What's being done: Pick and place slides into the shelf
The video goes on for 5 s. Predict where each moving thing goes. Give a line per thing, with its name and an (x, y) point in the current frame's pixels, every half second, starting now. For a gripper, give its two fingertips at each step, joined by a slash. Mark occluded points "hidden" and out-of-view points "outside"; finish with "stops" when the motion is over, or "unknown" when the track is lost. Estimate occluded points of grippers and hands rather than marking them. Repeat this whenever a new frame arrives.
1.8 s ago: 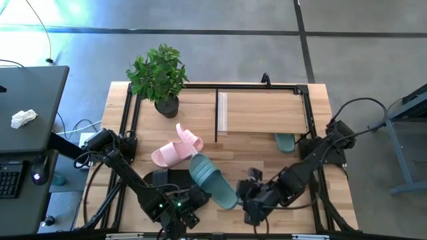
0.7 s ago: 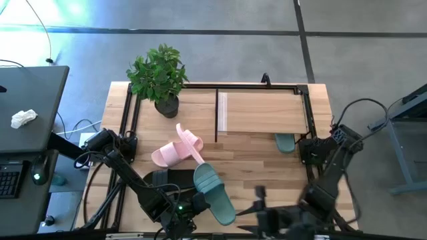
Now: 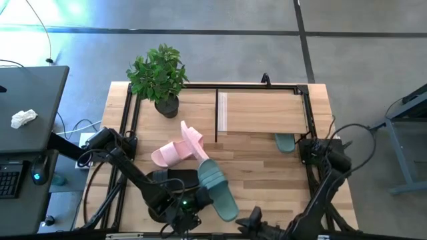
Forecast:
teal slide: (218, 189) (218, 190) (218, 190) (218, 189) (235, 188) (251, 179) (252, 167) (253, 156) (255, 144) (258, 137) (258, 136)
pink slide: (195, 143) (195, 143) (196, 143) (198, 143) (204, 141) stops
robot's left gripper: (213, 202)/(213, 202) (213, 201)/(213, 201) (213, 202)/(213, 202) (214, 206)/(212, 208) (214, 211)/(208, 215) (213, 209)/(208, 212) (212, 206)/(207, 209) (214, 198)/(209, 201) (217, 193)/(212, 197) (220, 188)/(215, 192) (220, 189)/(215, 193)
robot's right gripper: (238, 228)/(236, 222) (232, 221)/(229, 215) (228, 217)/(227, 214) (228, 215)/(228, 214) (238, 212)/(238, 211) (254, 197)/(254, 196) (248, 187)/(248, 186) (250, 177)/(250, 176) (254, 163)/(254, 162) (254, 156)/(254, 155) (254, 156)/(256, 152)

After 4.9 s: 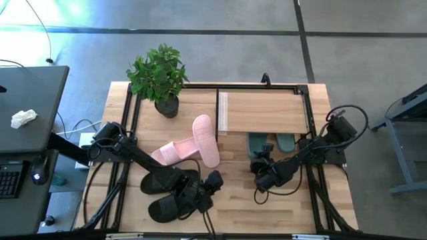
teal slide: (258, 136) (258, 136) (258, 135) (258, 135) (258, 135) (258, 135) (259, 135) (259, 135) (259, 133) (260, 130) (260, 127)
robot's right gripper: (254, 156)/(255, 153) (254, 161)/(257, 153) (253, 162)/(257, 154) (258, 174)/(259, 170) (263, 182)/(263, 182) (252, 162)/(252, 162) (256, 156)/(256, 156) (259, 154)/(259, 154) (239, 148)/(239, 148) (237, 146)/(237, 146) (241, 140)/(241, 140)

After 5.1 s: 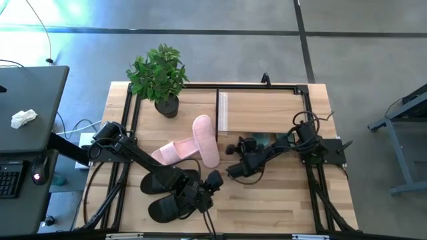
robot's right gripper: (239, 137)/(239, 137) (234, 136)/(234, 136) (232, 135)/(232, 135) (235, 147)/(235, 147) (254, 156)/(254, 156) (257, 154)/(260, 145) (258, 149)/(260, 142) (258, 144)/(260, 138) (260, 145)/(260, 145) (268, 150)/(268, 150) (269, 152)/(269, 151)

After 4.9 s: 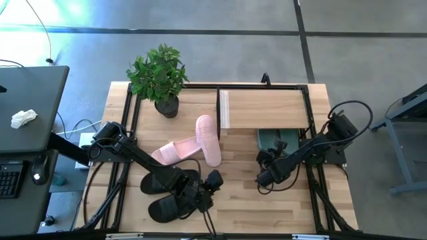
robot's right gripper: (269, 152)/(269, 152) (265, 154)/(267, 149) (264, 157)/(268, 150) (272, 166)/(275, 161) (288, 166)/(288, 166) (287, 165)/(287, 165) (288, 158)/(288, 158) (285, 153)/(285, 153) (285, 159)/(285, 159) (290, 157)/(290, 157) (287, 152)/(287, 152)

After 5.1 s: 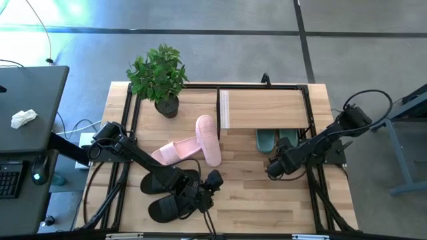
robot's left gripper: (219, 190)/(214, 194) (219, 190)/(214, 194) (219, 190)/(214, 194) (219, 190)/(214, 194) (219, 190)/(214, 194) (216, 188)/(211, 192) (201, 166)/(197, 170) (202, 155)/(199, 159) (207, 155)/(204, 158) (211, 158)/(207, 161) (212, 154)/(208, 157)
robot's right gripper: (287, 151)/(287, 151) (278, 153)/(278, 153) (261, 154)/(261, 154) (259, 150)/(259, 150) (262, 148)/(262, 148) (256, 150)/(256, 150) (245, 153)/(245, 153) stops

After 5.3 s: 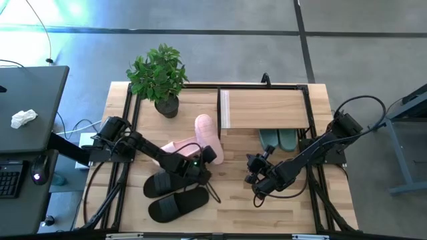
pink slide: (209, 139) (208, 141) (207, 147) (208, 164) (210, 180) (213, 180) (216, 179) (216, 179) (216, 182) (221, 187) (240, 193)
robot's left gripper: (213, 154)/(210, 157) (213, 153)/(213, 154) (210, 165)/(210, 165) (211, 182)/(210, 182) (212, 194)/(212, 195) (218, 191)/(217, 191) (222, 186)/(222, 187) (223, 188)/(222, 189) (221, 189)/(218, 193) (211, 183)/(203, 194) (206, 177)/(201, 185)
robot's right gripper: (247, 155)/(247, 155) (247, 155)/(247, 155) (246, 155)/(246, 155) (239, 164)/(239, 164) (239, 202)/(239, 201) (242, 209)/(242, 199) (232, 200)/(234, 191) (231, 192)/(232, 187) (232, 189)/(233, 188) (242, 189)/(242, 187) (269, 197)/(270, 196)

